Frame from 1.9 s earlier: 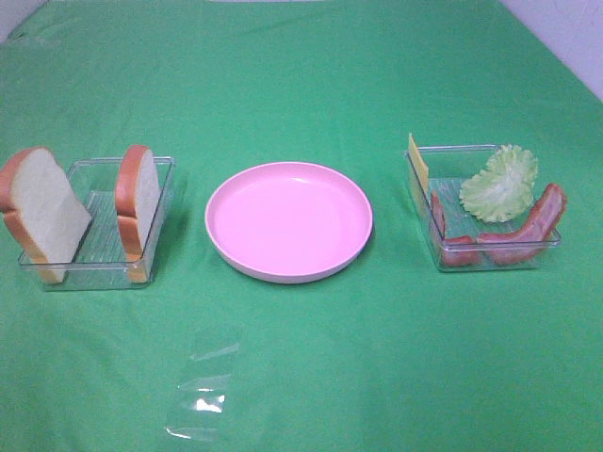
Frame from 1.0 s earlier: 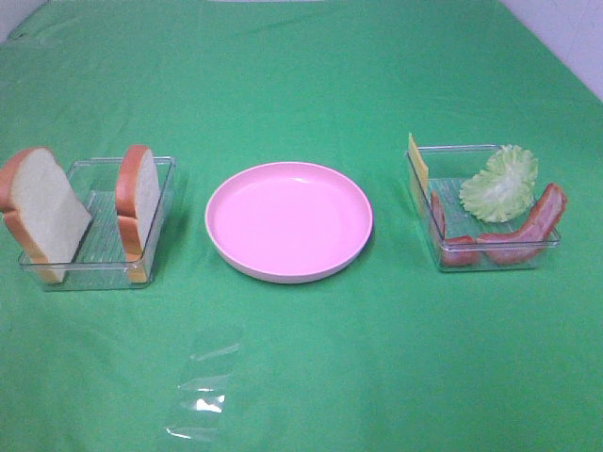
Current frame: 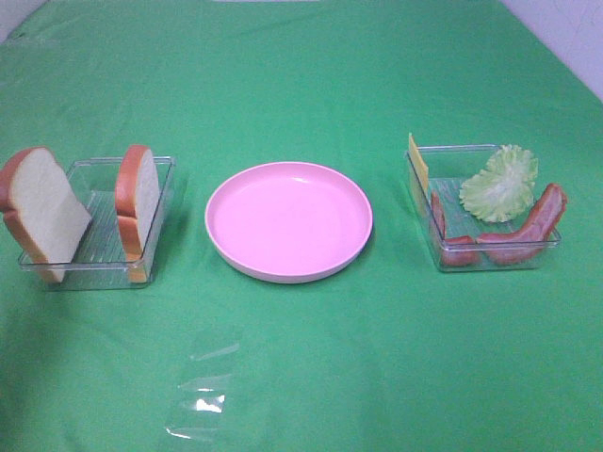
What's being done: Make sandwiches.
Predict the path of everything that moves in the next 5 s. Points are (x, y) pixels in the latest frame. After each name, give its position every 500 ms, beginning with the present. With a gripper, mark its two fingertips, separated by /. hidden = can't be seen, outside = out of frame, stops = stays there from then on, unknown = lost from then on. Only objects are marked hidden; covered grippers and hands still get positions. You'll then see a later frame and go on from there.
slice of white bread: (138, 213) (138, 213) (138, 213) (137, 213) (137, 213) (137, 214) (140, 184) (156, 147) (222, 90) (300, 146) (317, 193)
left gripper: outside outside (72, 165)/(177, 170) (84, 177)/(169, 183) (99, 191)/(159, 197) (114, 204)/(149, 212) (116, 172)/(150, 180) (131, 133)/(164, 140) (197, 75)/(228, 76) (276, 131)/(305, 131) (297, 180)/(324, 179)

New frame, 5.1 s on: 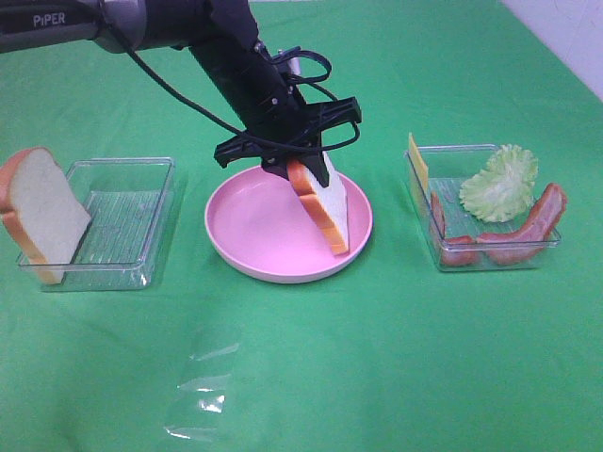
slice of white bread: (318, 199) (324, 202) (307, 208) (290, 220) stops
left gripper: (300, 186)/(326, 186) (305, 190)/(331, 190) (271, 214)/(344, 198) (234, 190)/(320, 186) (207, 108)/(298, 114) (113, 31)/(217, 49) (23, 76)/(52, 95) outside outside outside outside

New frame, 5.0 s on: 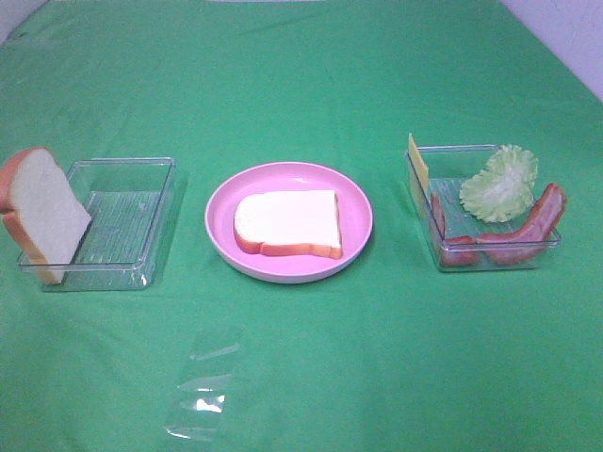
right gripper: outside outside outside outside outside outside outside (574, 121)/(601, 124) (534, 133)/(601, 137) (500, 149)/(585, 153) (492, 171)/(550, 173)

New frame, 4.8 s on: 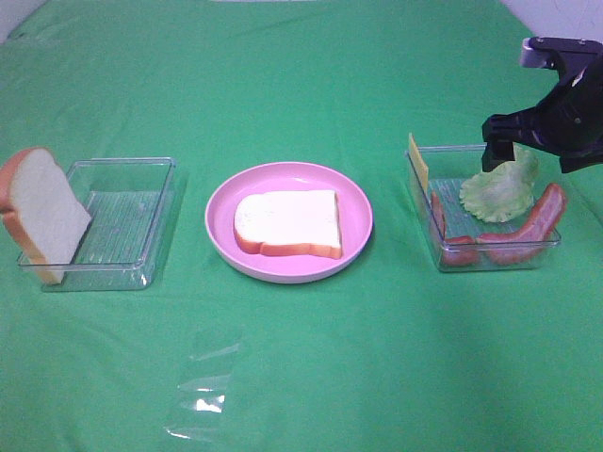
green lettuce leaf: (500, 185) (498, 186) (497, 185) (504, 143) (419, 120) (309, 153) (276, 184) (258, 184) (267, 207) (276, 225) (284, 222)
right gripper: (485, 170)/(563, 172) (501, 172)/(530, 174) (510, 172)/(516, 174) (507, 127)/(513, 130) (417, 99)/(423, 102) (309, 131)/(315, 133) (272, 161)/(278, 163) (253, 159)/(260, 162) (261, 188)/(268, 191) (272, 211)/(279, 213) (297, 209)/(304, 211)

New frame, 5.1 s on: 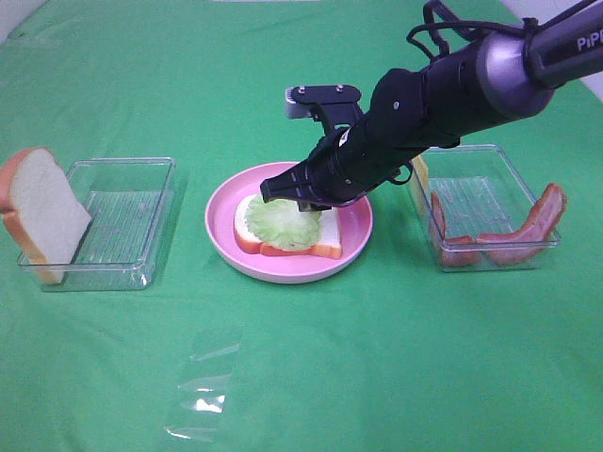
bacon strip: (528, 232) (528, 232) (528, 232) (528, 232) (528, 232) (528, 232) (527, 229) (525, 225) (517, 211) (462, 135) (356, 141)
right gripper: (301, 209)/(307, 211) (282, 192)/(312, 192) (337, 129)/(408, 118) (458, 142)/(528, 134) (531, 167)/(601, 165) (519, 193)/(601, 198) (523, 196)/(587, 199) (532, 194)/(568, 192) (530, 181)/(542, 176) (464, 108)/(474, 103) (355, 114)/(364, 111)

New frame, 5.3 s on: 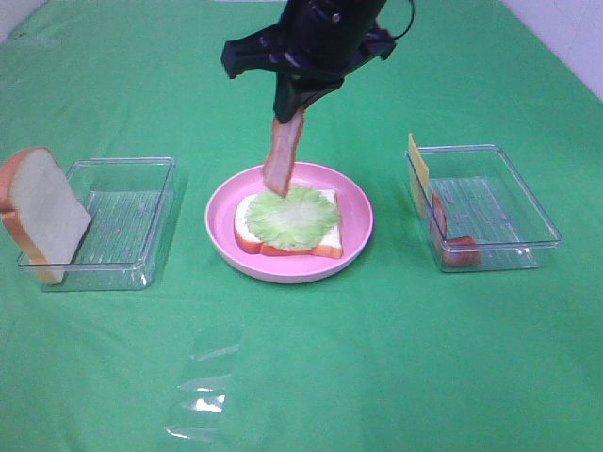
bacon strip: (284, 150) (221, 201) (271, 202) (285, 208) (290, 210) (295, 211) stops
right gripper: (281, 122)/(289, 120) (226, 173)/(234, 170) (281, 176)/(289, 173) (292, 186)/(302, 179) (309, 146)/(355, 115) (327, 110)/(408, 57) (377, 128)/(462, 93) (426, 146)/(517, 128) (427, 184)/(515, 176) (410, 223)/(486, 219) (419, 226)/(471, 223)

